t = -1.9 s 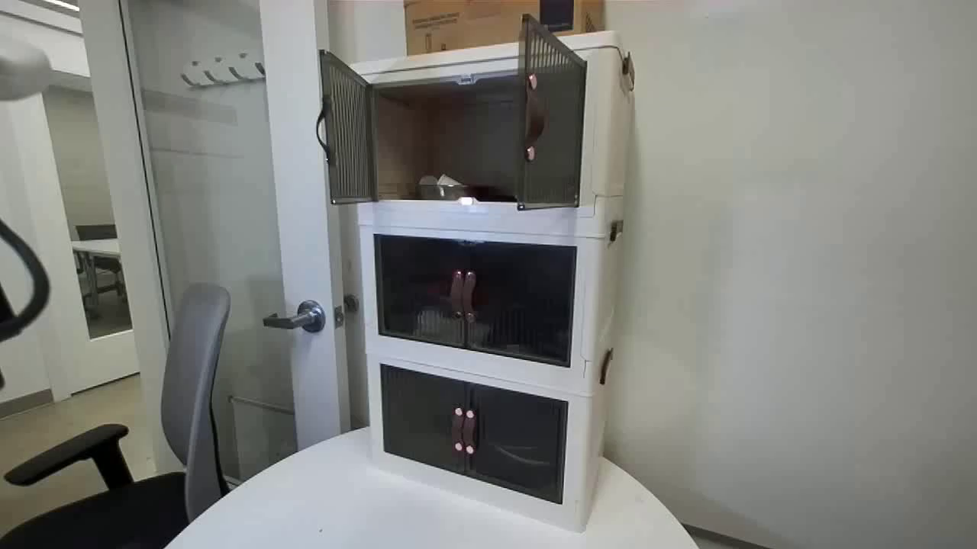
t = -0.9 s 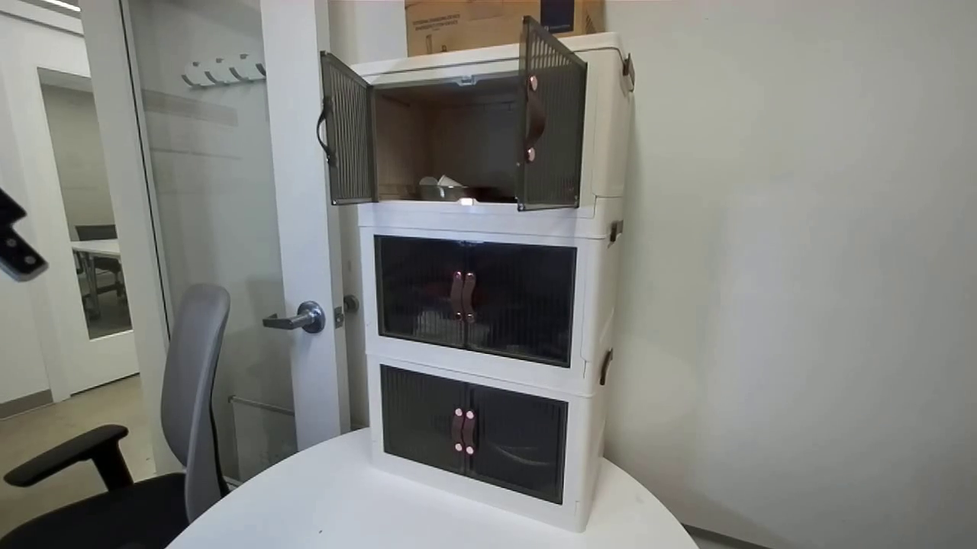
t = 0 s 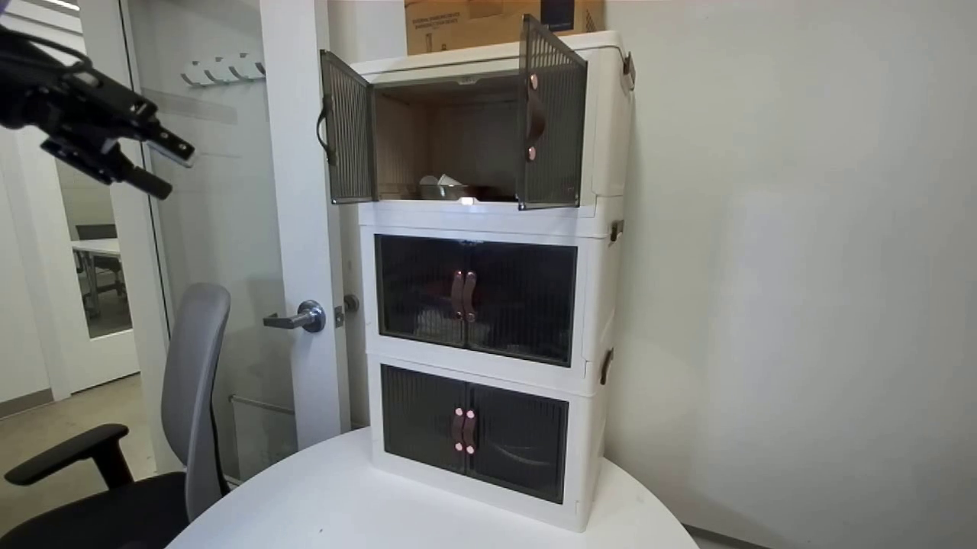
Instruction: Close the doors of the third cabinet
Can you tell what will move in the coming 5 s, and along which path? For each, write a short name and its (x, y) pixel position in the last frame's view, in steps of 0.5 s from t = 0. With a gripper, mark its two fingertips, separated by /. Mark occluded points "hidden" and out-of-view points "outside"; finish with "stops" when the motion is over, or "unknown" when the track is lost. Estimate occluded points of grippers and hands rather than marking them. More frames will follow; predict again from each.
dark translucent cabinet door: (348, 133) (348, 133) (348, 133) (352, 133) (365, 133) (377, 133) (388, 134) (406, 136) stops
gripper: (194, 160)/(169, 192) (255, 119)/(230, 148) (324, 106)/(303, 136) (341, 157)/(324, 183) (379, 161)/(369, 186) (394, 162)/(378, 182) (423, 169)/(392, 182) (506, 157)/(461, 169) (533, 146)/(486, 150) (431, 165)/(394, 156) (358, 164)/(324, 156)

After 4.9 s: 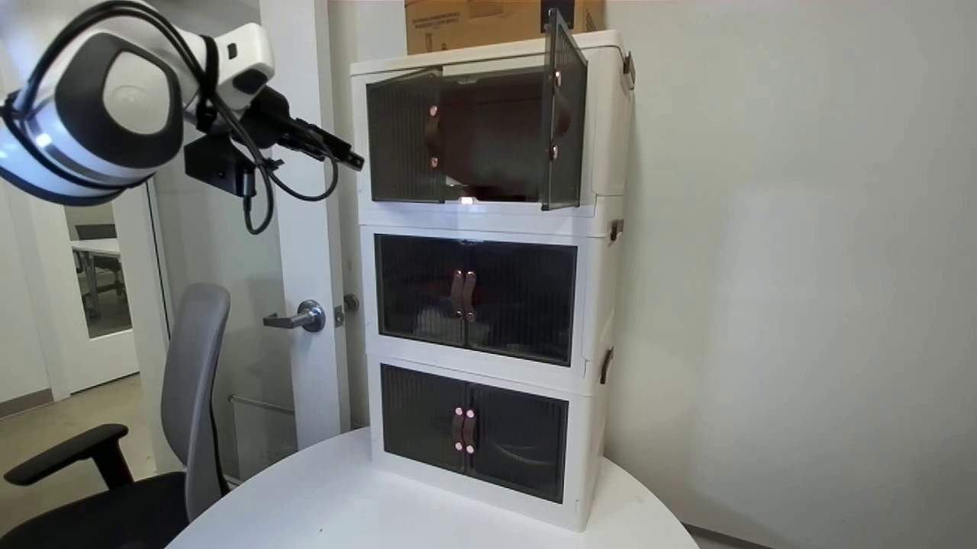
gripper: (360, 166)/(326, 157) (373, 134)/(341, 129) (397, 129)/(366, 134) (441, 127)/(416, 136) (461, 137)/(455, 140) (460, 134)/(450, 137) (489, 137)/(453, 144) (494, 158)/(440, 157) (443, 172)/(385, 164) outside/(271, 12) outside

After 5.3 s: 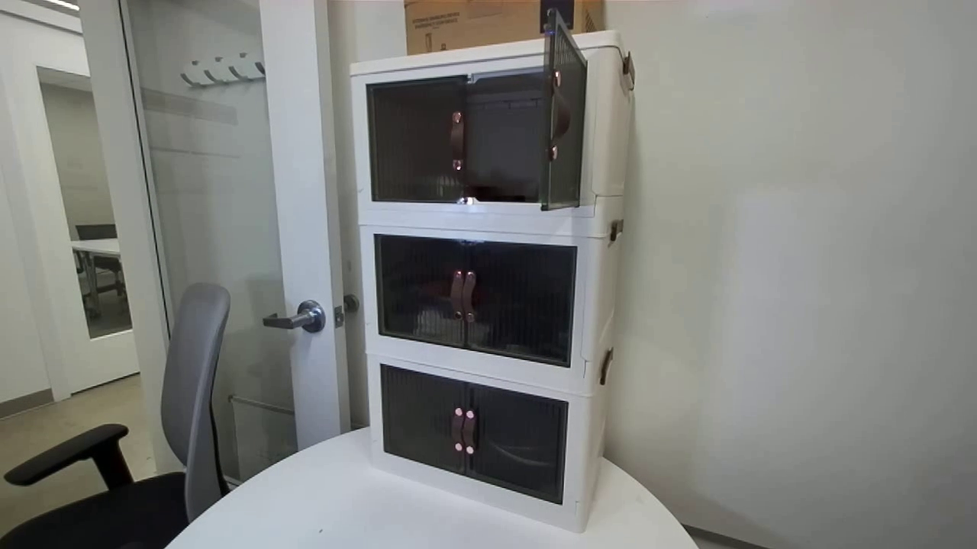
dark translucent cabinet door: (566, 120) (566, 120) (566, 120) (566, 120) (566, 120) (566, 120) (566, 120) (563, 121) (547, 122) (530, 126) (520, 130)
gripper: outside outside outside outside outside outside outside/(636, 14) (694, 10)/(680, 18) (578, 67)/(577, 67) (537, 83)/(536, 84) (490, 94)/(490, 94)

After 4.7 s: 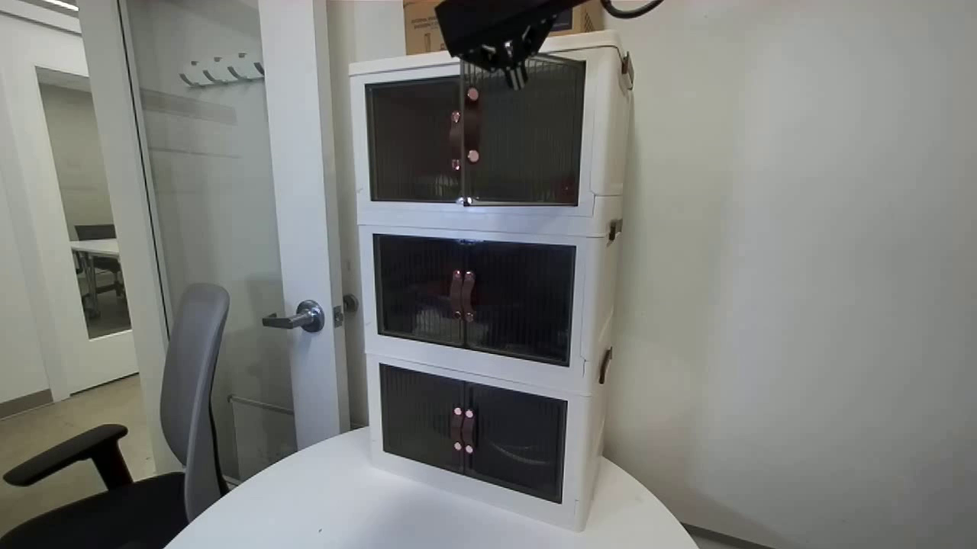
gripper: (522, 88)/(522, 88) (487, 91)/(486, 91) (525, 90)/(525, 90) (545, 102)/(544, 102) (516, 124)/(516, 124) (502, 162)/(501, 163) (511, 181)/(510, 181) (498, 169)/(498, 169) (504, 174)/(504, 175) (504, 171)/(502, 172) (518, 111)/(482, 120)

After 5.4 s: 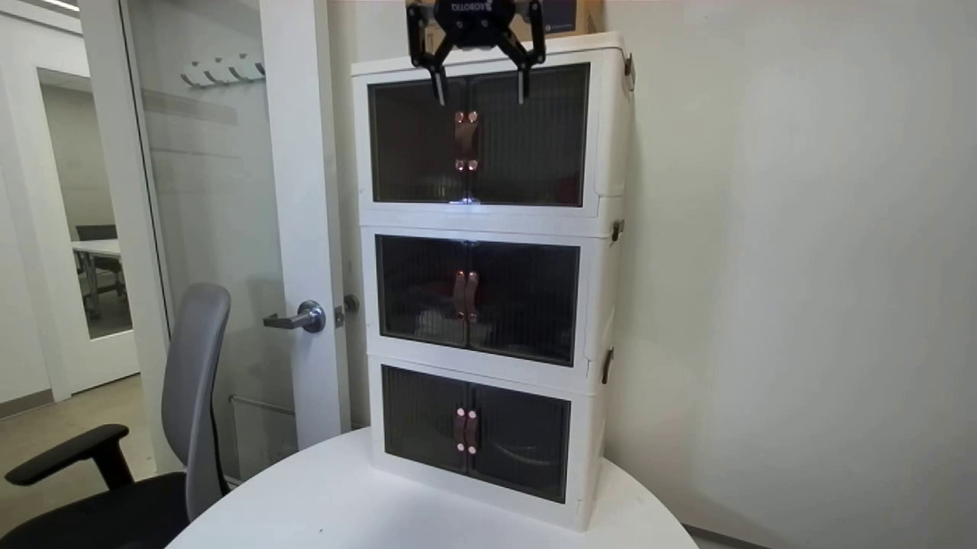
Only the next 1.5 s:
gripper: (523, 105)/(452, 107) (456, 193)/(382, 184) (225, 241)/(150, 221) (185, 268)/(85, 261)

